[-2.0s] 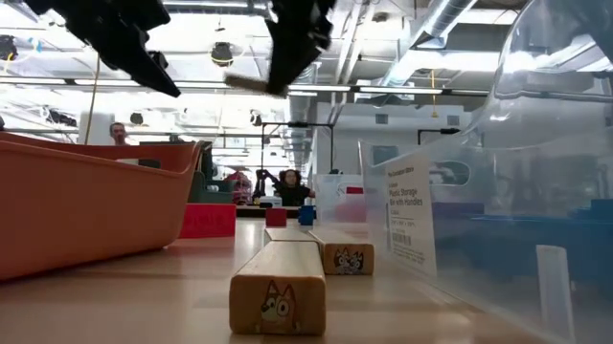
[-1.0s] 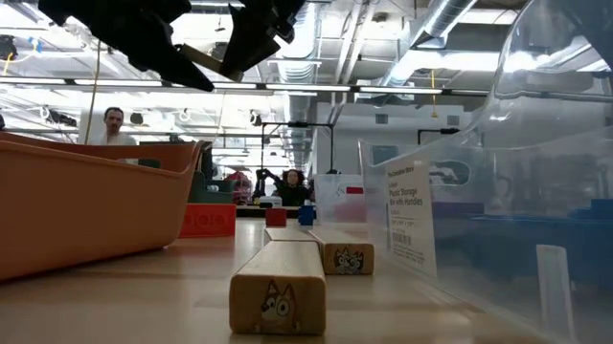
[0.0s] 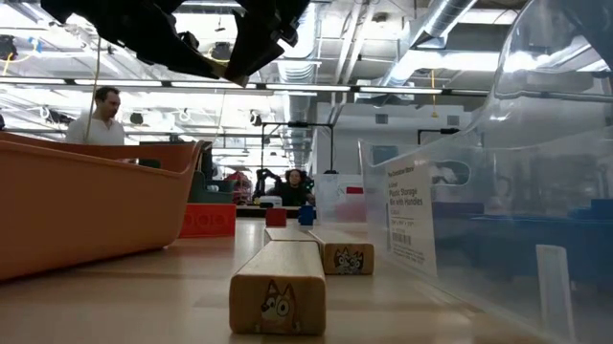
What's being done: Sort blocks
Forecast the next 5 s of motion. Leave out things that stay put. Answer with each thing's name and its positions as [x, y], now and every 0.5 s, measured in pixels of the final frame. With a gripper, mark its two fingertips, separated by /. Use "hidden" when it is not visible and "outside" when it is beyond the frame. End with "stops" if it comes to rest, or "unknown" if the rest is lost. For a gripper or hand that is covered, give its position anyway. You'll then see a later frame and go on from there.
wooden block: [216, 69] [213, 79] [188, 127] hidden hidden hidden hidden hidden hidden hidden hidden
robot's left gripper: [219, 75]/[212, 72] [211, 84]/[206, 82] [187, 127]/[186, 127] [167, 184]/[168, 185] [176, 152]/[178, 153] [88, 115]/[57, 107] [60, 127]/[12, 120] [63, 158]/[17, 156] [76, 166]/[40, 163] [28, 192]/[3, 196] [34, 213]/[4, 222]
robot's right gripper: [229, 77]/[232, 77] [266, 104]/[274, 103] [311, 119]/[315, 117] [296, 112]/[300, 110] [291, 113]/[294, 110] [295, 119]/[299, 116] [310, 122]/[314, 119] [315, 118]/[318, 114] [314, 116]/[317, 112] [307, 114]/[310, 111] [307, 112]/[310, 108]

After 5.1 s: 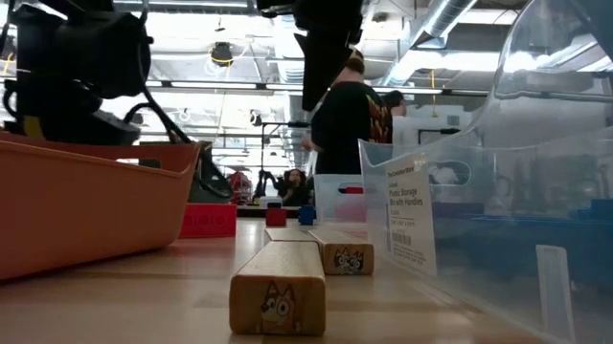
red toy brick: hidden hidden hidden hidden hidden hidden hidden hidden hidden [150, 148] [146, 72]
robot's left gripper: [58, 211]/[33, 221] [120, 167]/[101, 172] [142, 159]/[118, 165] [155, 155]/[122, 164] [146, 158]/[103, 168] [134, 182]/[90, 191] [142, 204]/[98, 211] [134, 226]/[90, 229] [118, 226]/[95, 227] [159, 151]/[137, 158] [164, 91]/[141, 94]
robot's right gripper: [307, 111]/[310, 108] [308, 111]/[310, 108] [306, 110]/[309, 107] [316, 112]/[317, 108] [327, 110]/[327, 106] [324, 108]/[324, 104] [320, 107]/[321, 104] stops

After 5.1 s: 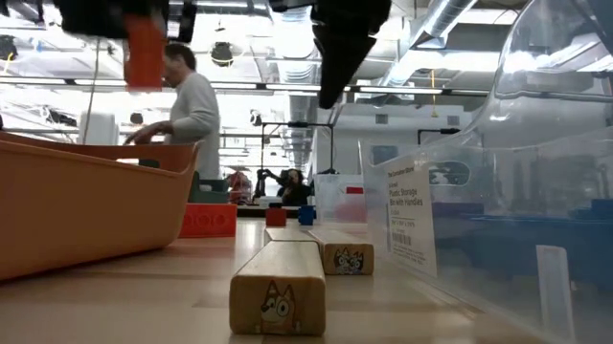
red toy brick: [145, 54] [67, 34] [61, 85] hidden hidden hidden hidden hidden hidden hidden hidden
long red toy brick: [205, 221] [205, 221] [205, 221] [205, 221] [205, 221] [205, 221] [205, 221] [208, 212] [225, 169] [241, 125] [209, 75]
robot's left gripper: [163, 49]/[137, 47] [102, 14]/outside [120, 85]/[45, 57] [151, 52]/[105, 32] [159, 49]/[133, 31] [156, 60]/[132, 45] [156, 62]/[133, 48] [155, 62]/[133, 48] [157, 64]/[135, 50] [161, 64]/[143, 53] [168, 64]/[154, 55]
robot's right gripper: [327, 111]/[327, 107] [363, 148]/[361, 141] [361, 146]/[359, 139] [256, 135]/[256, 134] [211, 170]/[212, 165] [202, 191]/[204, 186] [212, 211]/[215, 205] [212, 236]/[215, 230] [227, 216]/[227, 215] [253, 134]/[254, 134] [237, 78]/[238, 80]

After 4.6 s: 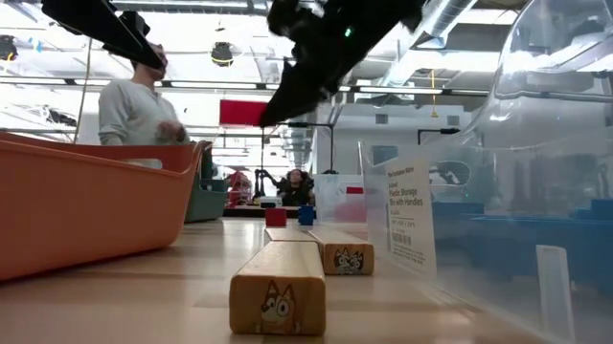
long red toy brick: [247, 114] [199, 65] [145, 63] [107, 104] hidden hidden hidden hidden hidden hidden hidden
wooden Bluey block: [289, 245] [289, 245] [289, 245] [289, 245] [289, 245] [289, 245] [289, 245] [289, 245] [297, 236] [307, 233] [317, 231]
robot's left gripper: [161, 64]/[143, 53] [168, 64]/[154, 55] [170, 61]/[157, 51] [167, 65]/[154, 56] [167, 65]/[154, 56] [168, 64]/[154, 56] [167, 65]/[153, 57] [164, 46]/[154, 37] [156, 53]/[145, 44] stops
robot's right gripper: [259, 123]/[260, 123] [229, 59]/[230, 61] [143, 91]/[145, 94] [129, 119]/[140, 128] [211, 74]/[224, 101] [265, 114]/[285, 140] [258, 174]/[260, 179] [283, 240]/[280, 232] [303, 236]/[305, 229] [316, 172]/[317, 171] [327, 188]/[297, 178]

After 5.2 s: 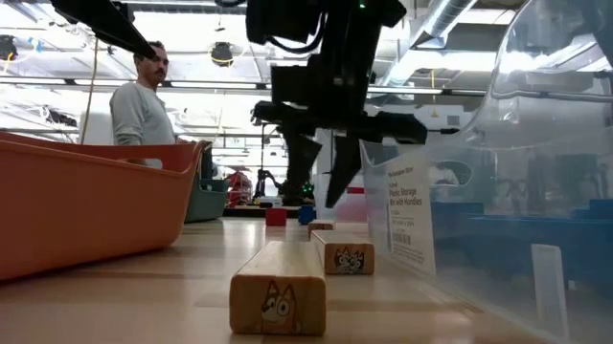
wooden Bluey block: [321, 230] [325, 230] [325, 230] [324, 208] [318, 152] [295, 112] [199, 219] [213, 232] stops
robot's left gripper: [155, 54]/[143, 44] [153, 55]/[141, 45] [150, 58]/[137, 47] [150, 57]/[137, 48] [152, 56]/[139, 47] [166, 66]/[146, 67] [200, 62]/[175, 75] [190, 75]/[168, 84] [185, 49]/[170, 51] [176, 38]/[162, 35] [172, 47]/[158, 44]
robot's right gripper: [330, 207]/[301, 197] [339, 220]/[317, 214] [355, 238]/[328, 232] [345, 236]/[337, 234] [335, 175]/[334, 175] [296, 113]/[296, 113] [270, 84]/[270, 84] [253, 99]/[255, 107] [251, 165]/[262, 175] [229, 196]/[244, 195] [217, 201]/[237, 202]

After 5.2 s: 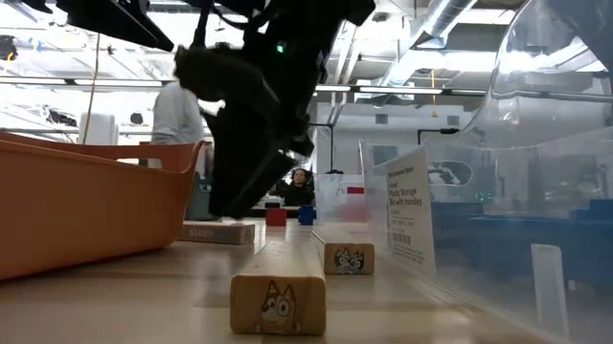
wooden Bluey block: [213, 232] [224, 226] [236, 219] [247, 200] [248, 152] [218, 77] [209, 67] [200, 57] [200, 60] [200, 74] [200, 107]
robot's left gripper: [172, 46]/[158, 44] [172, 46]/[158, 44] [172, 47]/[157, 45] [168, 51]/[153, 46] [181, 72]/[168, 69] [196, 59]/[185, 52] [197, 60]/[186, 54] [198, 57]/[186, 54] [195, 56]/[189, 54] [199, 71]/[197, 73] [199, 103]/[199, 104]
robot's right gripper: [214, 217]/[234, 215] [226, 247]/[242, 240] [244, 242]/[247, 240] [274, 214]/[277, 213] [276, 152]/[278, 152] [240, 90]/[243, 90] [232, 82]/[235, 83] [215, 68]/[219, 68] [216, 70]/[222, 71] [277, 116]/[287, 113] [347, 132]/[351, 124]

